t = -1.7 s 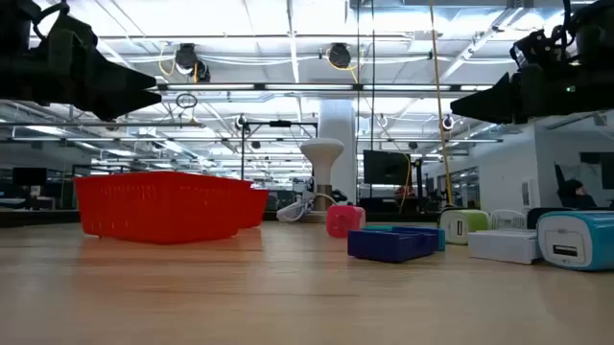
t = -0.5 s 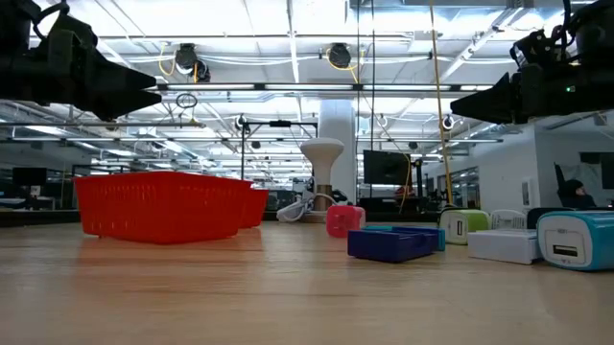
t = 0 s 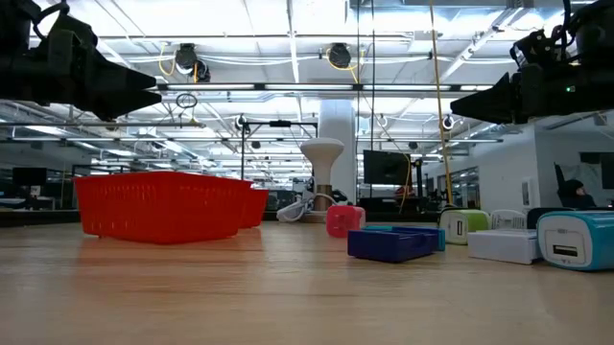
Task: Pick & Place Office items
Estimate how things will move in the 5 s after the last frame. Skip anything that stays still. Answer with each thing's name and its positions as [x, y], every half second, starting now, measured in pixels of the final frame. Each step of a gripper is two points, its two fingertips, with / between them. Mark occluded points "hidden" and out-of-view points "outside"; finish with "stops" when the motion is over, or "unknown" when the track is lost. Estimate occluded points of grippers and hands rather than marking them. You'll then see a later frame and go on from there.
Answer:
robot's right gripper: [456, 113]/[457, 116] [456, 113]/[457, 116] [456, 113]/[457, 116] [456, 113]/[457, 116] [456, 112]/[457, 117] [455, 104]/[457, 127] [487, 1]/[465, 37] [423, 4]/[405, 42] [433, 166]/[449, 179] [447, 192]/[467, 207] [432, 200]/[451, 214]

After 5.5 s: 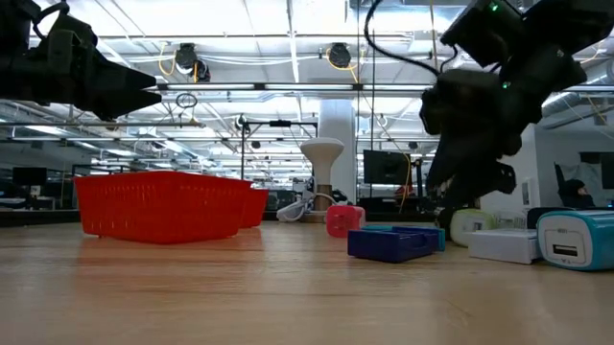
black charger: [449, 220] [438, 219] [427, 218] [416, 217] [406, 217] [397, 217] [397, 216] [399, 203] [384, 142] [369, 81] [366, 64]
robot's left gripper: [163, 98]/[156, 83] [162, 98]/[156, 83] [162, 98]/[156, 83] [163, 98]/[156, 83] [162, 98]/[156, 83] [163, 98]/[156, 83] [162, 98]/[156, 83] [163, 98]/[156, 83] [162, 98]/[156, 83] [163, 98]/[156, 83] [164, 88]/[157, 50]
robot's right gripper: [426, 171]/[438, 195] [430, 159]/[409, 163] [451, 190]/[423, 183] [416, 210]/[400, 198] [395, 192]/[397, 183] [406, 203]/[392, 194] [409, 212]/[392, 205] [411, 224]/[397, 218] [397, 178]/[393, 181] [375, 78]/[371, 87] [368, 72]/[367, 77]

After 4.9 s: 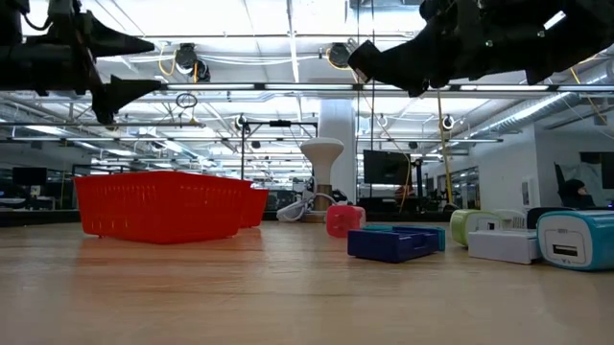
black charger: [366, 60] [366, 80] [367, 75] [369, 66] [369, 66] [328, 72] [224, 87] [191, 148] [188, 178] hidden hidden
robot's left gripper: [162, 83]/[155, 48] [198, 76]/[195, 31] [320, 48]/[334, 2] [360, 78]/[386, 43] [366, 72]/[382, 51] [346, 55]/[357, 40] [217, 92]/[229, 90] [187, 156]/[199, 155] [183, 189]/[196, 187] [183, 210]/[197, 209] [183, 209]/[198, 208]
robot's right gripper: [369, 66]/[367, 73] [369, 86]/[369, 84] [371, 84]/[372, 75] [372, 75]/[373, 66] [372, 76]/[373, 67] [370, 73]/[375, 66] [375, 46]/[381, 54] stops

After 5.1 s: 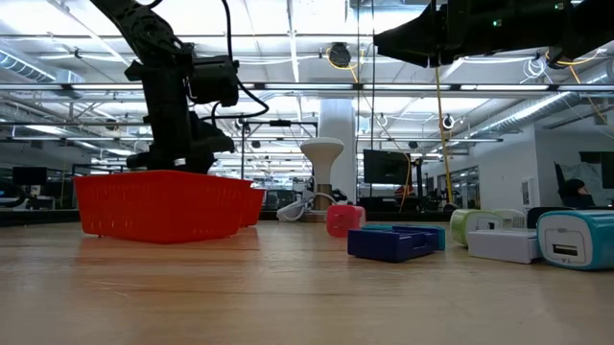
purple and white charger: [508, 222] [508, 222] [508, 222] [508, 222] [508, 222] [503, 222] [499, 222] [497, 222] [480, 221] [448, 220] [432, 219]
robot's left gripper: [182, 209]/[199, 208] [198, 189]/[223, 184] [249, 86]/[266, 71] [253, 59]/[265, 35] [254, 71]/[268, 48] stops
robot's right gripper: [376, 43]/[379, 52] [376, 43]/[379, 52] [383, 72]/[385, 74] [503, 169]/[473, 168] [531, 220]/[491, 212] [512, 210]/[480, 207] [508, 226]/[482, 221] [505, 224]/[483, 220] [482, 222]/[465, 216] [443, 207]/[434, 203] [424, 195]/[418, 193]

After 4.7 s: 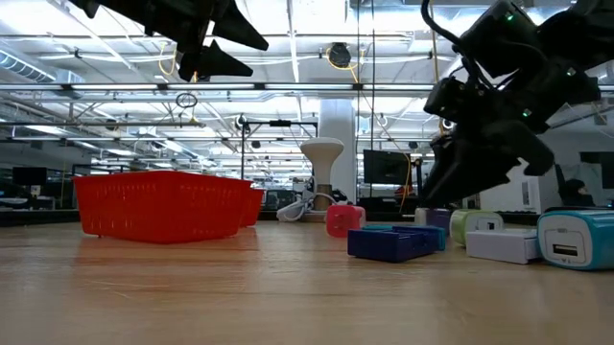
purple and white charger: [433, 219] [431, 219] [430, 219] [429, 218] [374, 111] [365, 60] [373, 43] [373, 50] [370, 63] stops
robot's left gripper: [254, 71]/[268, 47] [254, 71]/[268, 47] [254, 70]/[268, 48] [254, 71]/[268, 47] [268, 63]/[279, 32] [323, 57]/[330, 32] [359, 36]/[356, 46] [361, 30]/[368, 31] [356, 52]/[371, 30] [356, 62]/[369, 41] [348, 76]/[368, 43]
robot's right gripper: [426, 196]/[419, 194] [434, 204]/[425, 200] [437, 217]/[427, 212] [430, 220]/[425, 217] [362, 101]/[363, 102] [361, 64]/[357, 73] [374, 35]/[365, 52] [367, 68]/[361, 77] [363, 73]/[363, 69] [364, 77]/[365, 69] [367, 76]/[369, 68]

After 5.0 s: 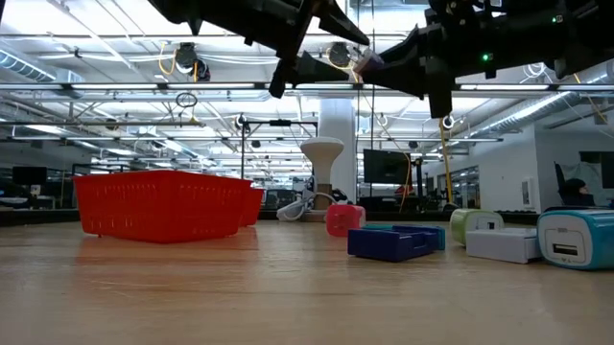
purple and white charger: [370, 67] [370, 67] [370, 71] [350, 73] [250, 79] [233, 140] [223, 176] hidden hidden hidden hidden
robot's left gripper: [348, 76]/[368, 43] [362, 87]/[380, 56] [364, 79]/[379, 50] [363, 71]/[372, 55] [245, 83]/[254, 77] [223, 143]/[232, 140] [225, 191]/[235, 190] [228, 198]/[239, 197] [228, 204]/[239, 203] [230, 208]/[241, 208] [223, 201]/[249, 196]
robot's right gripper: [367, 76]/[369, 68] [366, 76]/[368, 68] [366, 79]/[368, 71] [365, 78]/[370, 73] [384, 56]/[389, 62] [383, 65]/[387, 73] [384, 69]/[387, 76] stops

